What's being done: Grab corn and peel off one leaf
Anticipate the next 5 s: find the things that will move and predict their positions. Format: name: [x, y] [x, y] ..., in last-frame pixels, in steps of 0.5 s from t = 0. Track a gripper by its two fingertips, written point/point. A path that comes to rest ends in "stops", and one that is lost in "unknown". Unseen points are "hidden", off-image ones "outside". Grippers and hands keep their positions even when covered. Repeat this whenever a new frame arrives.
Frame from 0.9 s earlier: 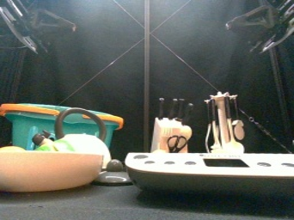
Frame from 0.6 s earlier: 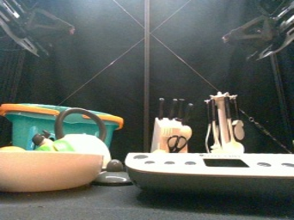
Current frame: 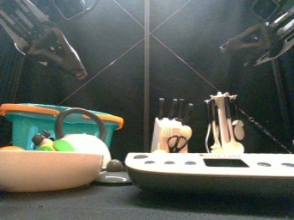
toy corn cob with green husk: [62, 154] [62, 154] [62, 154] [67, 149] [73, 143] [99, 117] [137, 76] [169, 53] [183, 65] [187, 79] [188, 83]
green corn leaf: [67, 149] [67, 149] [67, 149] [75, 144] [83, 139] hidden hidden hidden hidden hidden hidden
left gripper: [83, 76]/[76, 76] [56, 104]/[86, 115] [31, 150]/[79, 148] [38, 149]/[79, 143] [46, 148]/[79, 139] [76, 121]/[95, 116] [123, 75]/[123, 81] [161, 49]/[147, 63] [178, 60]/[160, 74] [185, 74]/[166, 82] [186, 78]/[167, 85]
right gripper: [220, 49]/[244, 66] [221, 50]/[245, 67] [223, 54]/[247, 69] [224, 56]/[247, 71] [225, 58]/[248, 72] [223, 49]/[245, 67] [219, 32]/[239, 58] [206, 21]/[229, 51] [190, 26]/[218, 53] [189, 41]/[221, 63] [187, 55]/[218, 72]

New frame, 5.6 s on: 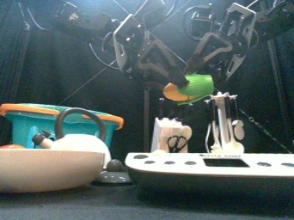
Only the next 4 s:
toy corn cob with green husk: [189, 89] [189, 94] [188, 98] [189, 96] [189, 95] [191, 93] [191, 93] [187, 98] [182, 104]
green corn leaf: hidden hidden hidden hidden hidden [198, 84] hidden [210, 90] [215, 89]
left gripper: [187, 84]/[168, 89] [186, 86]/[168, 91] [186, 88]/[167, 93] [186, 88]/[168, 92] [187, 87]/[168, 91] [188, 85]/[169, 90] [189, 84]/[169, 89] [185, 90]/[166, 93] [178, 96]/[161, 99]
right gripper: [186, 71]/[214, 83] [186, 77]/[213, 86] [187, 81]/[212, 89] [188, 81]/[211, 89] [189, 81]/[210, 89] [191, 81]/[206, 88] [194, 84]/[202, 88] [200, 86]/[206, 89] [204, 86]/[209, 89]

